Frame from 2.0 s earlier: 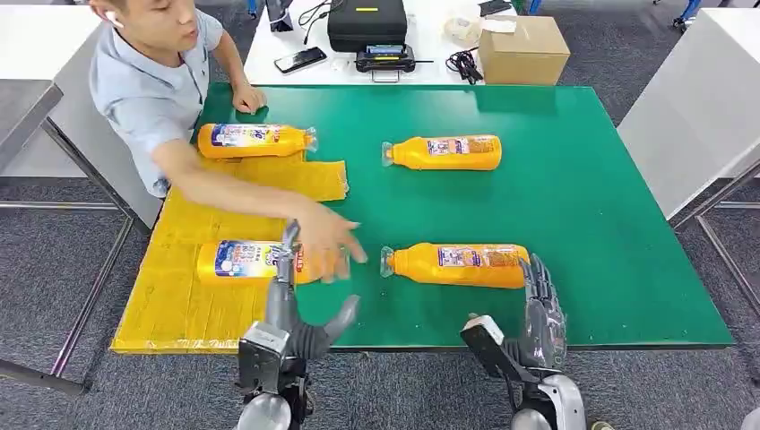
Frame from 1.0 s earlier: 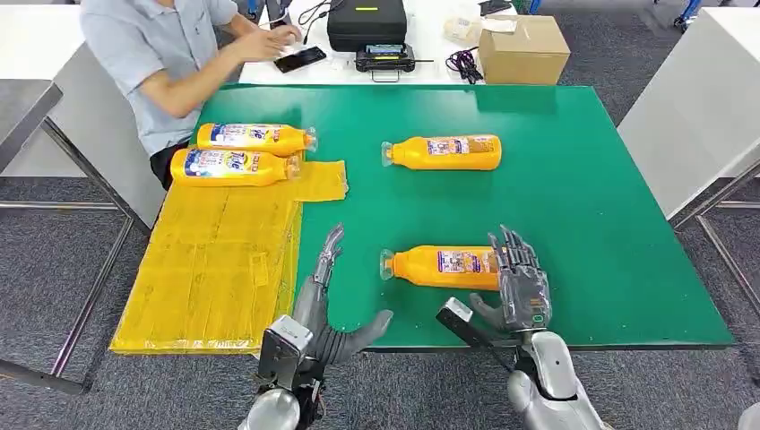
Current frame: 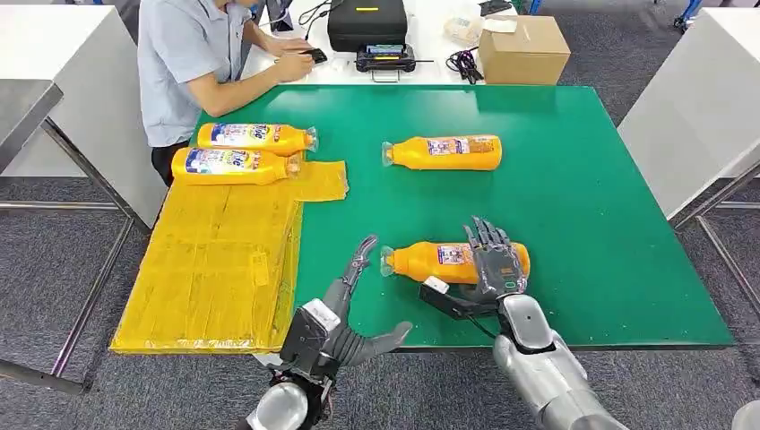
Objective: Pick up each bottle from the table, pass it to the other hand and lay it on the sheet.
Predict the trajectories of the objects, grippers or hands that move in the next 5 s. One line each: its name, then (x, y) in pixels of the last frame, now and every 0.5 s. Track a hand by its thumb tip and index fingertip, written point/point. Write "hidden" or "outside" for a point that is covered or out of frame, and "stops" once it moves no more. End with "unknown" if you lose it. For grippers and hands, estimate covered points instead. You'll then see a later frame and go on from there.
orange detergent bottle: (457, 263) (457, 264) (457, 265) (458, 264) (458, 261) (443, 247) (424, 230) (376, 253) (351, 265) (343, 265) (338, 263)
left robot hand: (411, 324)/(375, 236) (412, 335)/(382, 244) (413, 346)/(388, 251) (415, 350)/(393, 253) (419, 348)/(396, 251) (391, 325)/(359, 248) (356, 297)/(312, 244) (367, 297)/(323, 246) (370, 291)/(331, 230) (365, 281)/(339, 228) (356, 279)/(346, 231)
right robot hand: (452, 289)/(467, 226) (460, 291)/(476, 231) (467, 293)/(485, 237) (471, 292)/(488, 240) (472, 289)/(488, 242) (457, 283)/(476, 234) (437, 277)/(460, 223) (403, 300)/(415, 242) (384, 311)/(393, 252) (374, 312)/(385, 254) (376, 316)/(389, 255)
human hand on the left: (304, 59)/(315, 59) (304, 60)/(315, 63) (304, 60)/(315, 66) (309, 70)/(319, 77) (317, 86)/(327, 93) (320, 89)/(331, 96) stops
human hand on the right: (297, 50)/(312, 49) (297, 51)/(312, 50) (297, 52)/(312, 51) (273, 65)/(284, 67) (234, 86)/(236, 93) (224, 95)/(225, 104) (221, 100)/(223, 110) stops

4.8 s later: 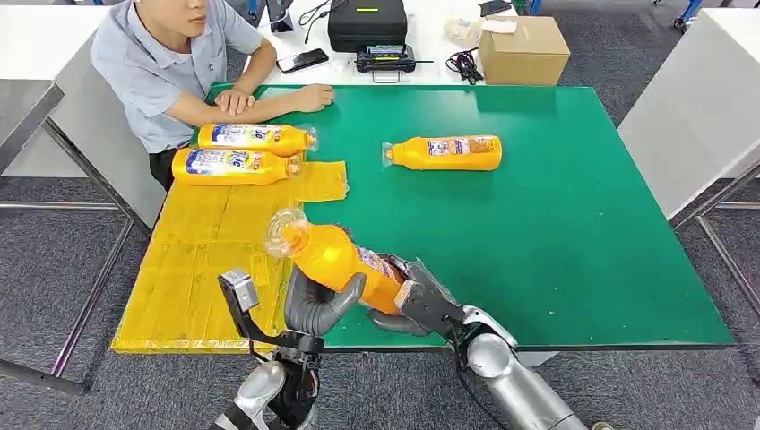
orange detergent bottle: (340, 264) (336, 263) (332, 263) (270, 252) (255, 258) (259, 249) (262, 239) stops
left robot hand: (361, 276)/(344, 229) (350, 285)/(349, 235) (338, 295)/(354, 240) (303, 270)/(301, 226) (294, 271)/(288, 234) (295, 263)/(292, 229) (296, 253)/(295, 220) (298, 254)/(299, 221) (311, 260)/(318, 221) (323, 266)/(337, 221) (337, 272)/(323, 214)
right robot hand: (369, 312)/(382, 254) (385, 321)/(398, 257) (401, 330)/(414, 260) (400, 331)/(415, 262) (396, 327)/(413, 259) (398, 327)/(413, 260) (401, 328)/(414, 262) (404, 330)/(418, 264) (408, 337)/(426, 270) (413, 343)/(433, 277) (421, 330)/(453, 264)
human hand on the left: (323, 88)/(334, 94) (322, 88)/(333, 94) (321, 88)/(332, 95) (323, 88)/(333, 94) (323, 87)/(334, 93) (323, 89)/(334, 95) (323, 92)/(334, 98) (324, 92)/(335, 98) (324, 90)/(335, 96) (324, 88)/(335, 94) (382, 114)/(389, 129)
human hand on the right: (220, 101)/(222, 112) (219, 102)/(222, 112) (218, 102)/(221, 113) (219, 101)/(222, 112) (220, 101)/(222, 112) (220, 103)/(223, 113) (220, 105)/(224, 115) (220, 104)/(224, 114) (214, 96)/(221, 106) (209, 88)/(217, 97) (222, 95)/(228, 104)

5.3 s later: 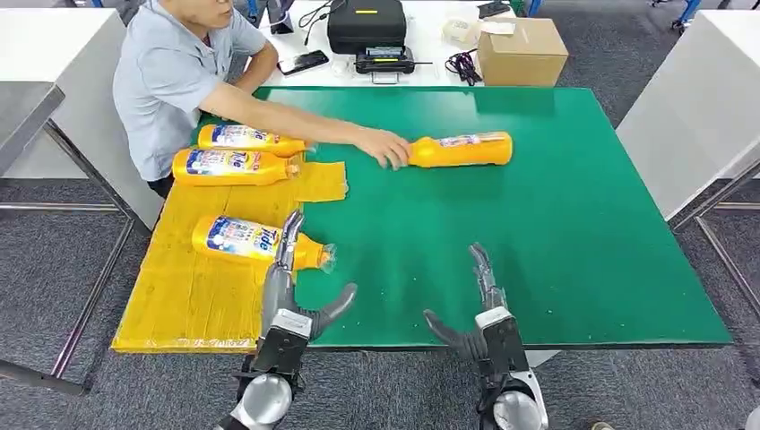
orange detergent bottle: (261, 242) (261, 242) (255, 235) (247, 222) (235, 195) stops
orange detergent bottle: (454, 150) (454, 267) (461, 265) (467, 264) (467, 265) (467, 263) (466, 262) (466, 261) (469, 257) (470, 255) (444, 252)
left robot hand: (354, 285)/(299, 211) (379, 295)/(324, 213) (385, 299)/(335, 215) (390, 305)/(345, 220) (394, 317)/(355, 230) (399, 323)/(362, 236) (402, 327)/(367, 238) (406, 330)/(372, 239) (410, 334)/(381, 242) (406, 328)/(374, 239) (372, 295)/(319, 225)
right robot hand: (426, 312)/(473, 247) (447, 297)/(468, 233) (453, 292)/(476, 227) (462, 290)/(485, 225) (477, 297)/(495, 238) (479, 295)/(494, 234) (474, 289)/(490, 226) (476, 287)/(491, 229) (485, 283)/(498, 234) (488, 282)/(500, 233) (461, 289)/(473, 237)
human hand on the left: (407, 146)/(407, 163) (391, 248)/(393, 272) (329, 237)/(323, 259) (277, 220)/(266, 240) (271, 163)/(268, 178) (298, 68)/(307, 75) (306, 70)/(314, 76) (309, 70)/(317, 76) (309, 70)/(318, 76) (313, 68)/(322, 74) (318, 68)/(327, 74)
human hand on the right: (221, 101)/(226, 109) (218, 107)/(224, 116) (216, 108)/(222, 117) (213, 109)/(219, 118) (209, 105)/(216, 113) (198, 86)/(205, 95) (201, 86)/(210, 97) stops

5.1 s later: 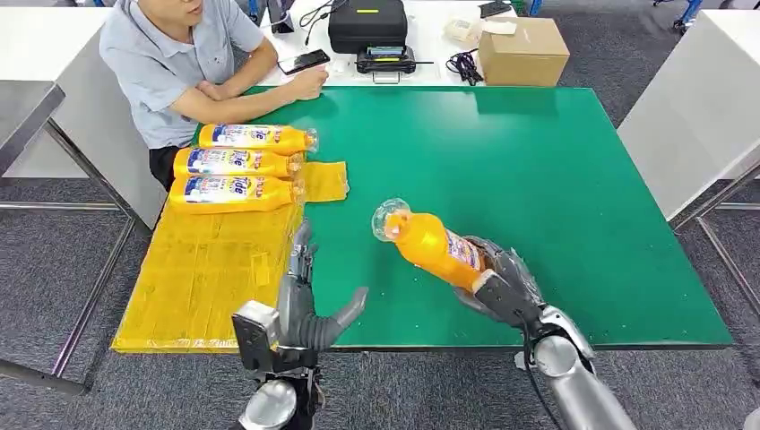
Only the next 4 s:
orange detergent bottle: (439, 252) (427, 263) (414, 275) (401, 286) (393, 282) (385, 277) (367, 270) (307, 256) (271, 247)
left robot hand: (365, 289)/(308, 222) (384, 297)/(336, 222) (403, 304)/(364, 222) (422, 312)/(392, 222) (417, 304)/(379, 229) (412, 296)/(366, 237) (397, 288)/(351, 240) (340, 277)/(326, 231) (306, 271)/(311, 226)
right robot hand: (456, 291)/(468, 238) (444, 305)/(453, 249) (432, 319)/(438, 261) (420, 333)/(423, 273) (414, 328)/(418, 263) (408, 324)/(413, 252) (406, 319)/(414, 243) (423, 309)/(439, 238) (433, 303)/(454, 235)

